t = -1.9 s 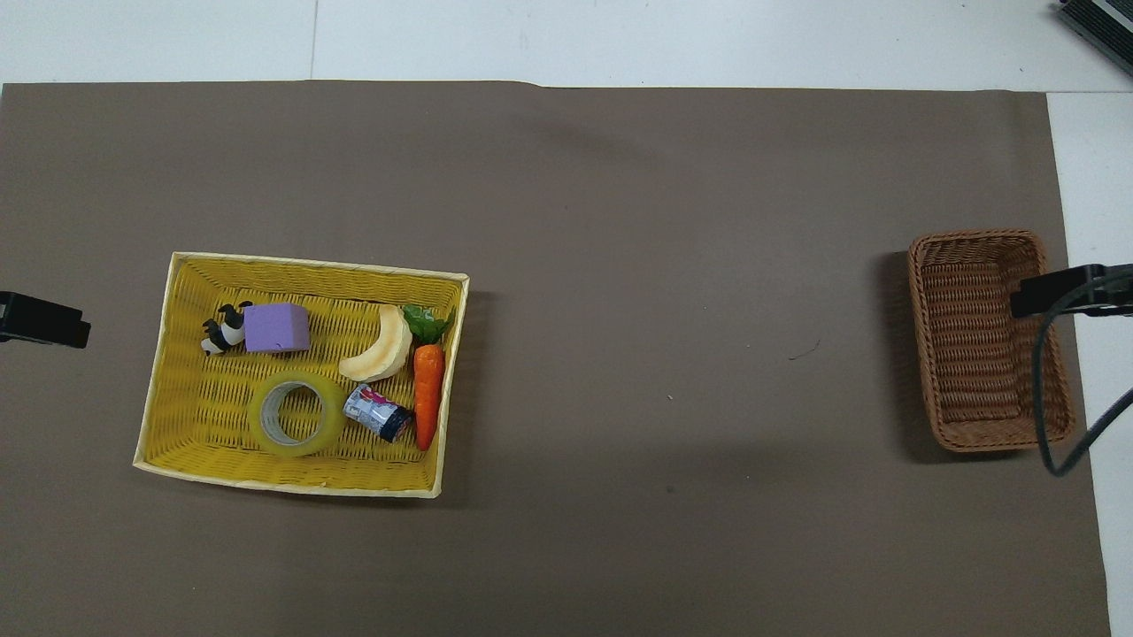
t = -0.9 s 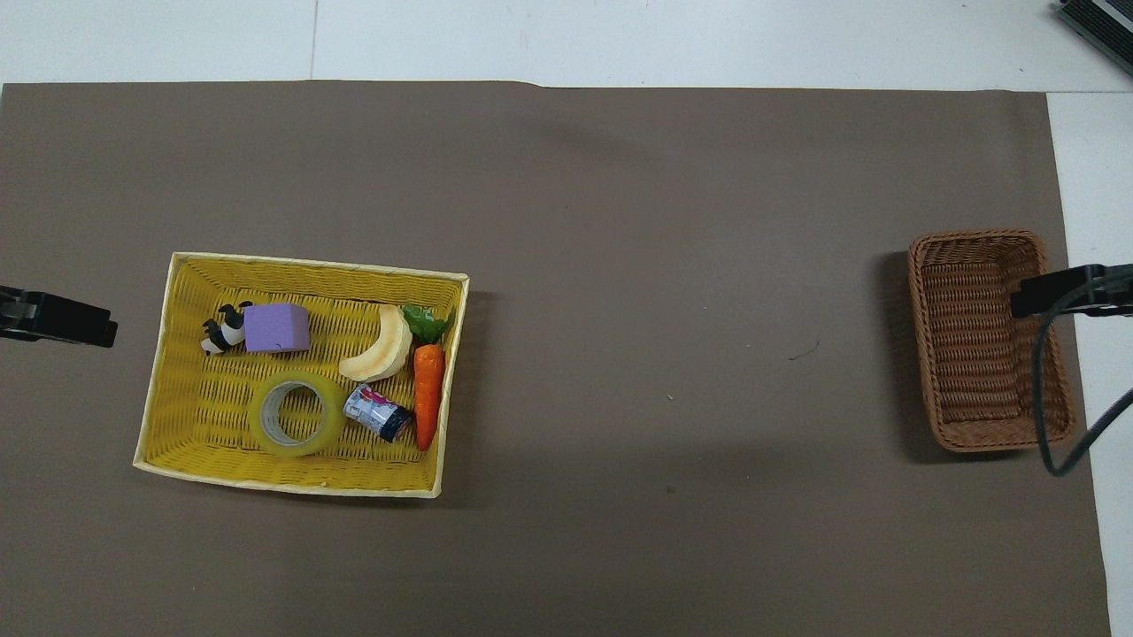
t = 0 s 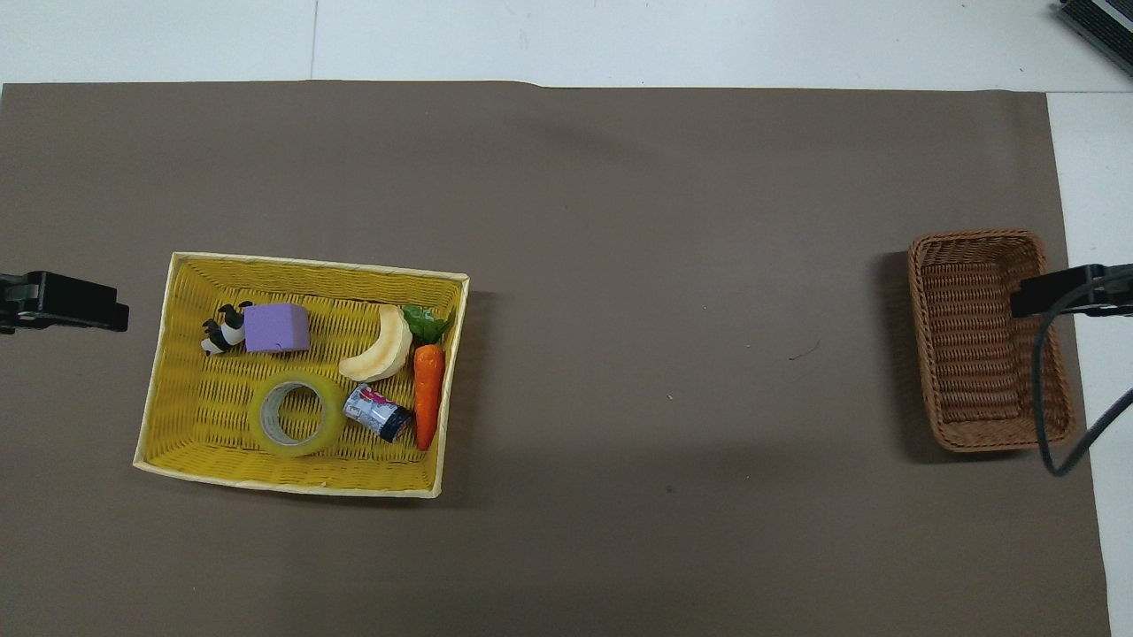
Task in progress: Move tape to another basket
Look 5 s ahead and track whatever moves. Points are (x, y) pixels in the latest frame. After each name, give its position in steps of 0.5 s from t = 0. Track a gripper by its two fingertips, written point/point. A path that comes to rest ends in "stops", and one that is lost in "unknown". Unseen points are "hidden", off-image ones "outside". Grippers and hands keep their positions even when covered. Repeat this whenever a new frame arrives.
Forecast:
yellow tape roll: (296, 412) (296, 412) (296, 412) (296, 412) (297, 412) (294, 413) (290, 409) (254, 381) (305, 365) (450, 335) (545, 316)
robot's left gripper: (116, 340)/(11, 345) (128, 368)/(29, 377) (178, 373)/(92, 386) (228, 395)/(154, 406) (269, 424)/(202, 434) (285, 425)/(252, 430) (268, 416)/(252, 418) (231, 390)/(212, 392) (280, 380)/(259, 384) (420, 358)/(400, 366) (565, 348)/(546, 361)

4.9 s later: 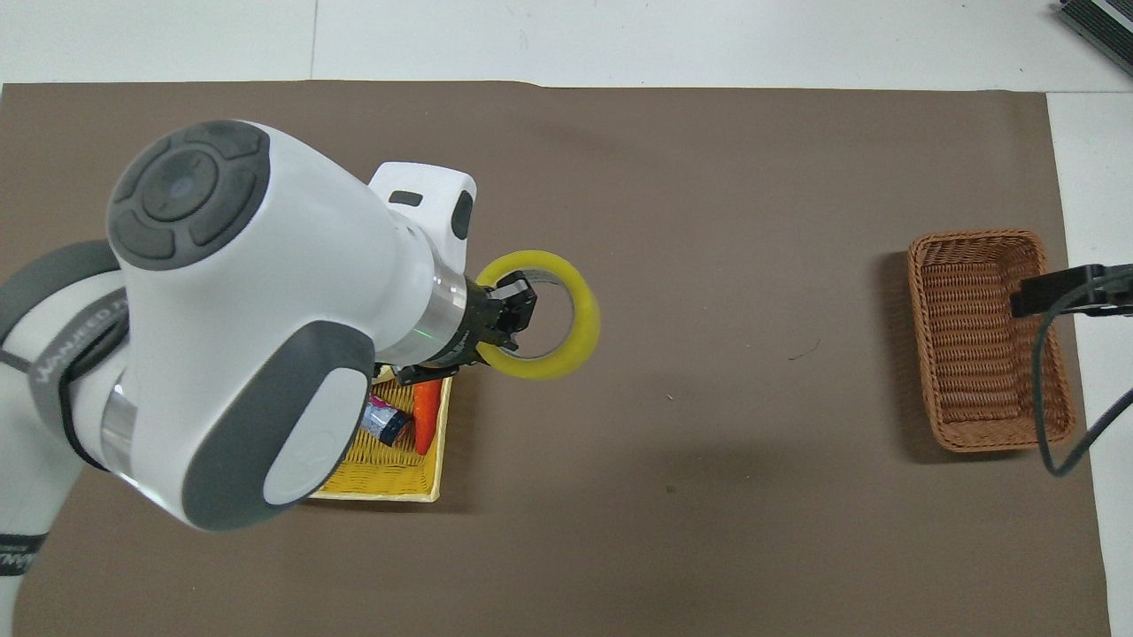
yellow tape roll: (533, 315) (648, 324) (681, 319) (676, 320) (673, 319) (673, 320) (673, 320) (671, 322) (671, 322) (678, 323) (705, 329)
robot's left gripper: (548, 344)/(529, 357) (651, 345)/(634, 362) (654, 347)/(638, 364) (650, 351)/(634, 368) (647, 349)/(631, 365) (647, 349)/(631, 365) (647, 349)/(631, 365) (645, 351)/(629, 367) (646, 351)/(630, 367) (652, 352)/(636, 368) (684, 359)/(667, 374)
robot's right gripper: (1125, 304)/(1019, 305) (1125, 304)/(1019, 305) (1125, 304)/(1019, 305) (1125, 304)/(1019, 305) (1125, 304)/(1019, 305) (1125, 304)/(1019, 305) (1125, 304)/(1019, 305) (1113, 302)/(1008, 306) (942, 314)/(854, 329) (834, 317)/(759, 332) (796, 293)/(727, 306)

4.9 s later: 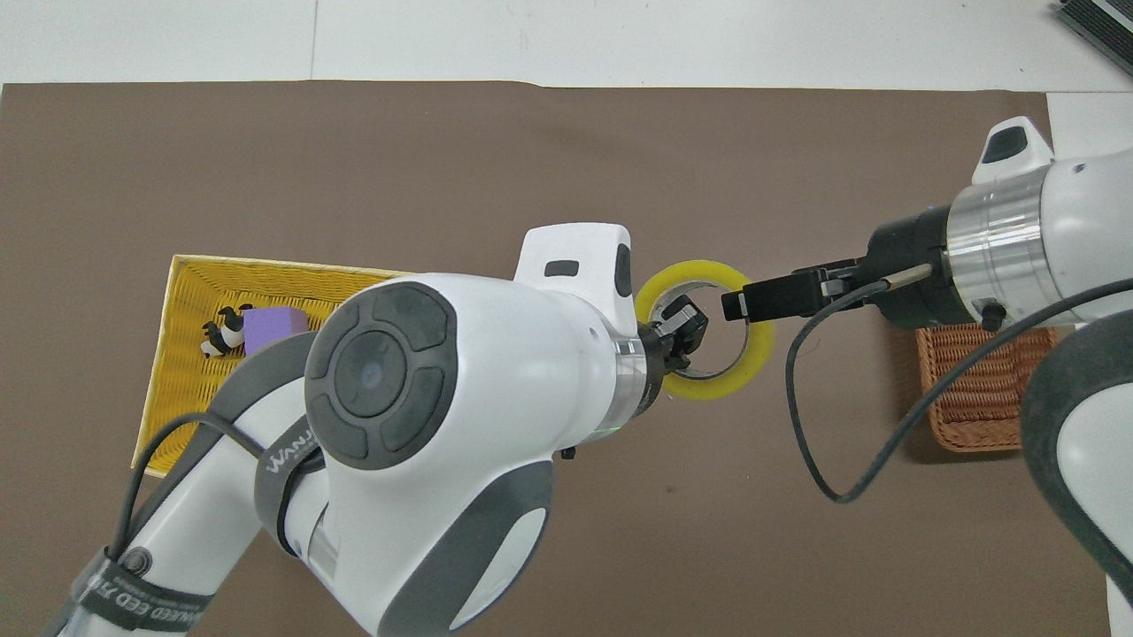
yellow tape roll: (703, 329) (727, 324) (751, 307) (815, 276) (916, 265) (968, 280) (990, 305) (988, 326) stops
robot's left gripper: (678, 357)/(662, 373) (706, 350)/(689, 366) (727, 325)/(679, 371) (639, 301)/(568, 375) (464, 265)/(398, 335) (284, 247)/(209, 300) (166, 259)/(76, 284) (133, 291)/(32, 288) (109, 297)/(8, 297) (117, 300)/(18, 301) (111, 318)/(13, 320)
robot's right gripper: (797, 293)/(727, 306) (768, 299)/(727, 306) (767, 297)/(759, 297) (827, 272)/(825, 272) (961, 284)/(959, 283) (1024, 298)/(1023, 298) (996, 306)/(995, 306) (998, 332)/(997, 332) (1020, 319)/(985, 318) (1049, 248)/(984, 239) (1034, 259)/(950, 241)

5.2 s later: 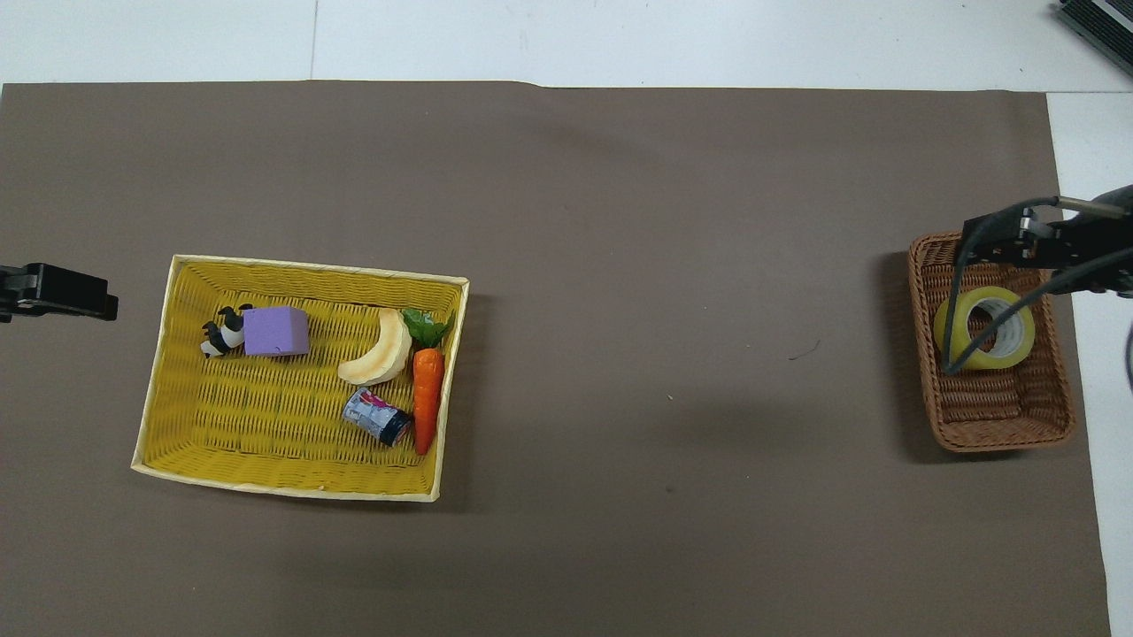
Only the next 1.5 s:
robot's right gripper: (1057, 282)/(965, 258) outside/(1030, 303) (1121, 340)/(1018, 317) (1131, 342)/(1026, 327)

